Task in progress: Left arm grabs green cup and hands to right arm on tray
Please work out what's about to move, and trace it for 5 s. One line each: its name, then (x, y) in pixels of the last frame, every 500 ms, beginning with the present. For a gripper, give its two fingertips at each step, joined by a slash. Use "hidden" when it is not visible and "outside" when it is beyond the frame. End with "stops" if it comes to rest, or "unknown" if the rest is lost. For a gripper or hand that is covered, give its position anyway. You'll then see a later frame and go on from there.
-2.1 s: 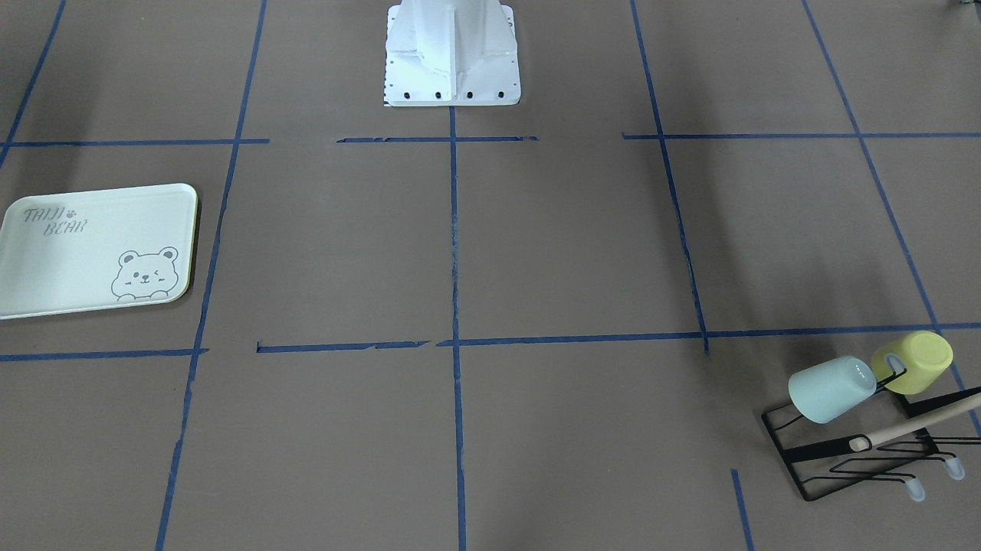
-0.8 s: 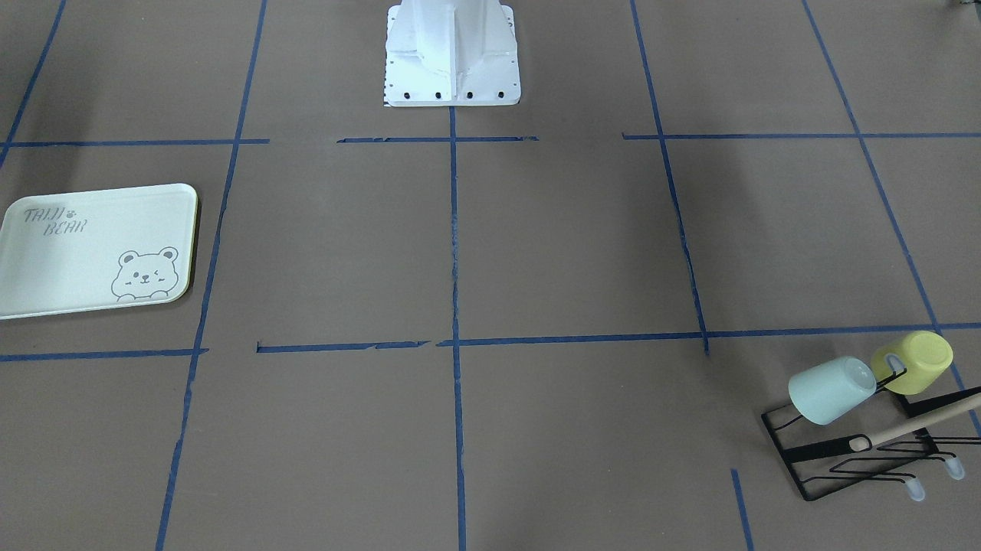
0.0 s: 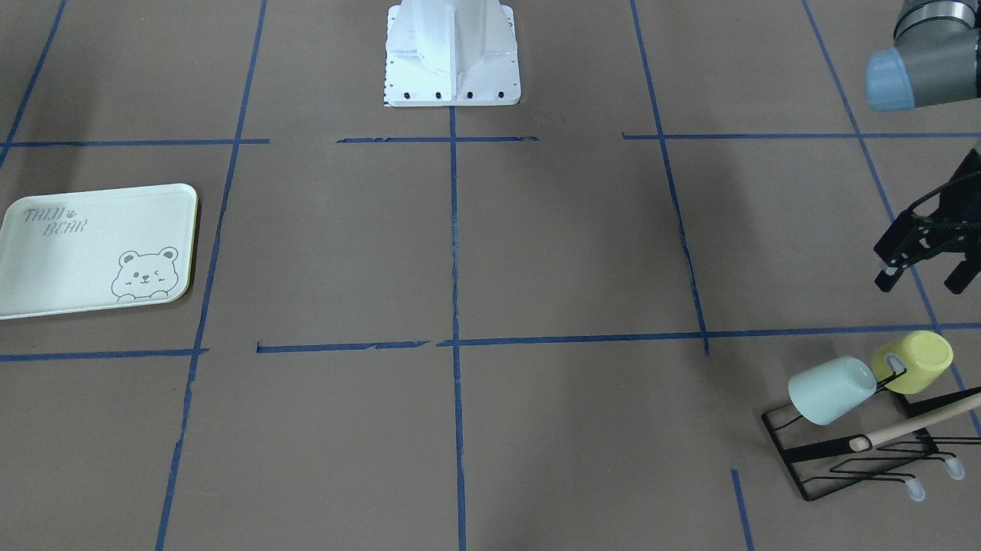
robot's left gripper: (951, 288)/(886, 285) (915, 336)/(850, 337) (908, 365)/(844, 364) (890, 375)/(828, 374) (881, 377)/(820, 376) (877, 377)/(816, 377) (861, 377)/(801, 377) stops

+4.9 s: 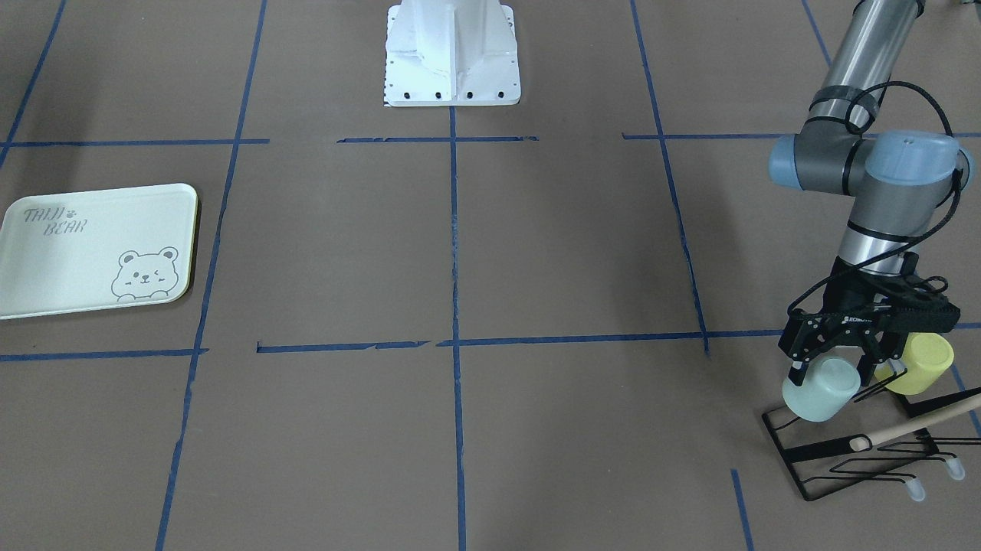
pale green cup: (822, 389) (822, 389) (822, 389) (830, 377) (850, 352) (869, 327) (800, 295) (722, 262) (644, 230) (579, 198) (518, 166)
robot's left gripper: (857, 383)/(796, 382) (858, 386)/(797, 386) (857, 389)/(798, 389) (855, 393)/(807, 393) (862, 385)/(816, 384) (904, 332)/(853, 331) (917, 285)/(864, 285) (794, 262)/(759, 260) (674, 236)/(646, 232) (586, 209)/(562, 200) (519, 177)/(501, 162)
robot's right gripper: outside outside outside outside outside outside outside outside outside (13, 169)/outside (126, 150)/(102, 191)

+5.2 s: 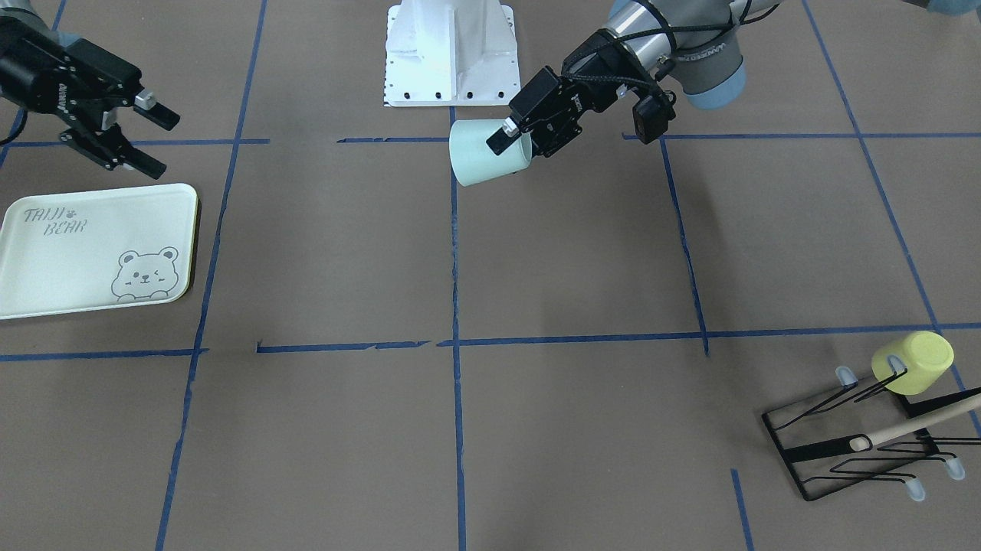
pale green cup: (490, 152) (472, 129) (454, 107) (438, 95) (423, 87) (410, 81) stops
robot's left gripper: (507, 165)/(492, 147) (485, 137)/(476, 113) (466, 128)/(461, 103) (447, 115)/(441, 91) (430, 109)/(423, 84) (422, 105)/(415, 80) (418, 102)/(410, 77) stops
robot's right gripper: (181, 125)/(168, 172) (304, 78)/(306, 131) (349, 48)/(355, 100) (365, 36)/(370, 90) (370, 34)/(375, 87) (372, 32)/(378, 85) (377, 30)/(382, 83) (378, 33)/(383, 84) (388, 46)/(390, 73) (391, 54)/(392, 70) (392, 56)/(393, 72)

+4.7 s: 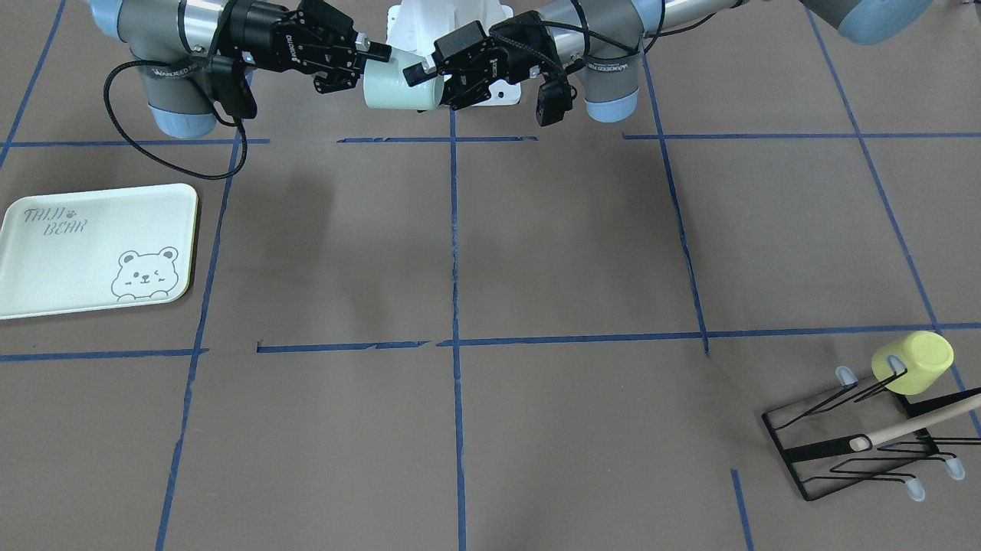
pale green cup: (403, 80) (403, 80) (402, 82) (402, 84) (402, 82) (390, 101) (365, 142) (326, 182) (241, 214) (164, 228) (93, 224)
robot's left gripper: (415, 103)/(407, 78) (414, 103)/(406, 78) (414, 103)/(406, 78) (416, 104)/(407, 75) (420, 107)/(409, 72) (428, 127)/(415, 94) (465, 190)/(444, 165) (539, 251)/(499, 242) (668, 251)/(610, 248) (831, 210)/(760, 202) outside/(920, 174)
robot's right gripper: (391, 55)/(392, 71) (392, 56)/(393, 72) (394, 57)/(394, 72) (394, 64)/(394, 67) (394, 62)/(394, 65) (394, 61)/(394, 63) (387, 96)/(386, 98) (337, 174)/(335, 175) (274, 213)/(272, 214) (148, 214)/(145, 215) (17, 208)/(14, 209)

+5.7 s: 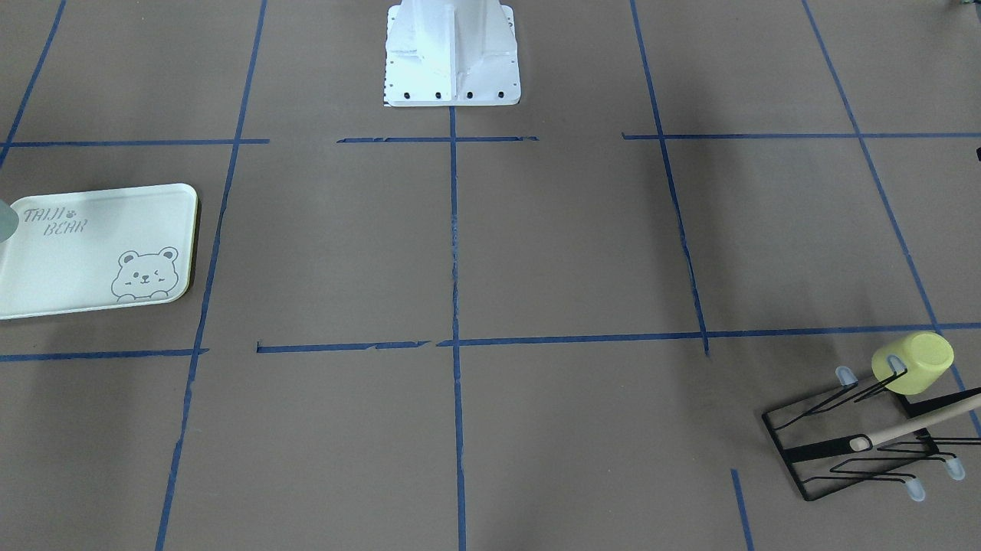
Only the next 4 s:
pale green cup: (0, 219) (26, 236) (55, 239) (80, 239) stops
robot's right gripper: outside (35, 226)/(32, 226) (83, 231)/(80, 232) (109, 232)/(84, 235) (76, 215)/(10, 227) outside outside stops

